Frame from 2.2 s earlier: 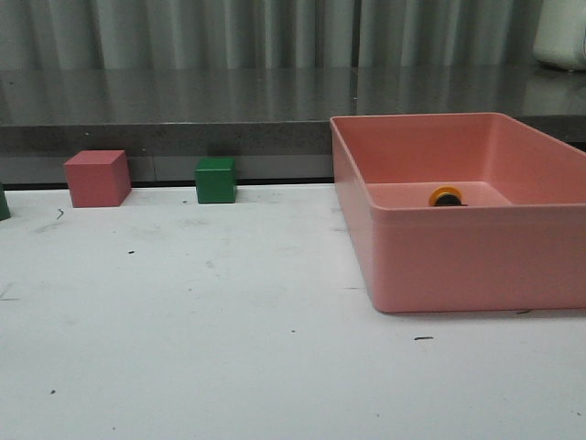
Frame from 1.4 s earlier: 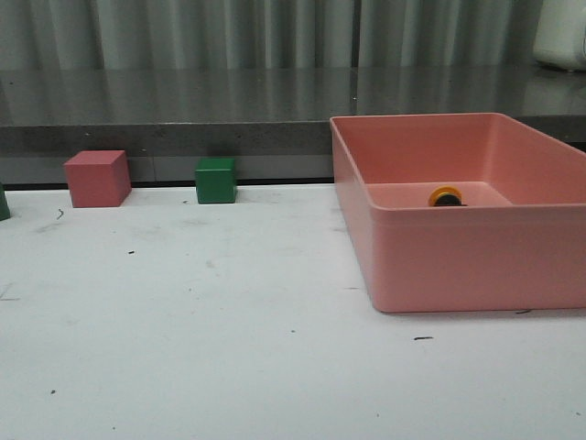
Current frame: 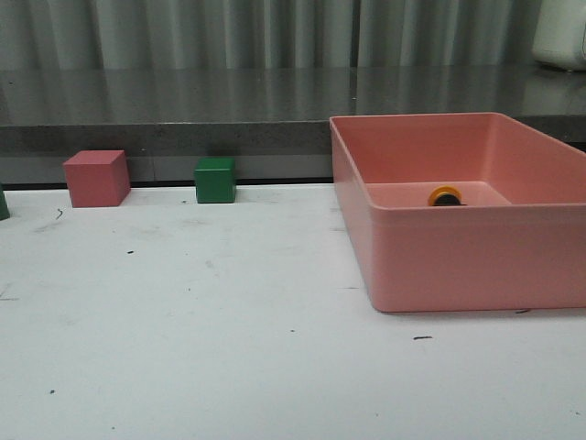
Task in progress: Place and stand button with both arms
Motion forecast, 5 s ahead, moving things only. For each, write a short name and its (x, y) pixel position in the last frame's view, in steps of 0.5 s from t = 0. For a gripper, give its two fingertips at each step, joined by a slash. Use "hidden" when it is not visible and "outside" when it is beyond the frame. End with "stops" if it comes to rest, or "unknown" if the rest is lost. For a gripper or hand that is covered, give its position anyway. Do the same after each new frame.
yellow-capped push button: (451, 213) (451, 213) (451, 213) (451, 213) (451, 213) (454, 213) (462, 176) (387, 83) (220, 127) (154, 209) (172, 251)
robot's right gripper: outside outside outside outside (451, 144)/(516, 152) (425, 213)/(479, 220) (437, 210)/(470, 214) (387, 40)/(424, 47) (121, 133)/(168, 138) (153, 262)/(194, 267) (149, 274)/(200, 281)

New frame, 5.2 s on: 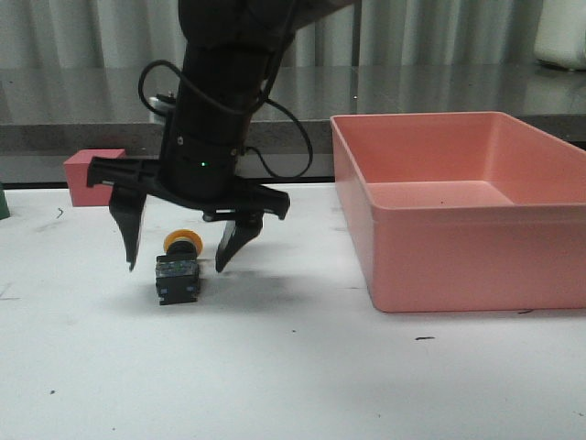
yellow-capped push button: (179, 268) (179, 268) (179, 268) (179, 268) (179, 268) (179, 268) (179, 268) (179, 268) (179, 268) (178, 247) (177, 220)
robot's left gripper: outside outside outside outside outside outside outside/(37, 39) (111, 213)/(189, 205) (143, 258)/(211, 259) (149, 277)/(211, 277) (169, 271)/(196, 271)
robot's right gripper: (139, 258)/(206, 267) (172, 111)/(183, 113) (489, 18)/(489, 18) outside outside stops

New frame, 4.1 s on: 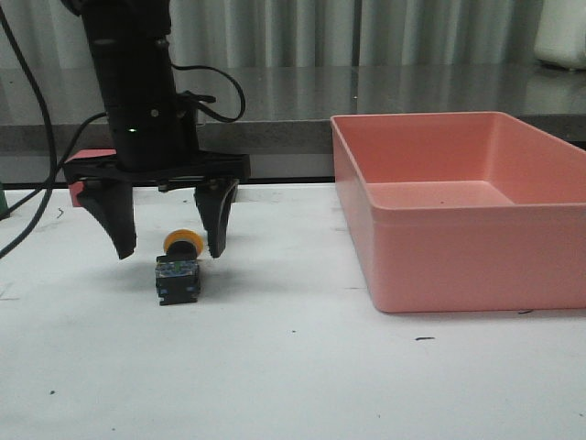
yellow-capped push button: (179, 268) (178, 241) (177, 215) (162, 171) (127, 121) (100, 153) (110, 196) (111, 231) (105, 242) (100, 247) (100, 247)
robot's left gripper: (139, 265)/(207, 265) (156, 275)/(207, 275) (166, 268)/(193, 268) (159, 165)/(185, 167) (106, 111)/(133, 111) (75, 162)/(101, 162) (114, 202)/(137, 202) (110, 243)/(132, 245) (105, 250)/(128, 252) (92, 265)/(134, 269) (77, 187)/(123, 190)

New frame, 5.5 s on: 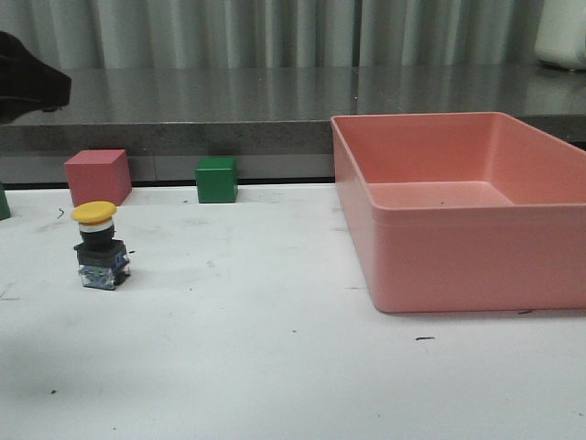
robot's left gripper: (14, 111)/(59, 113) outside outside stops

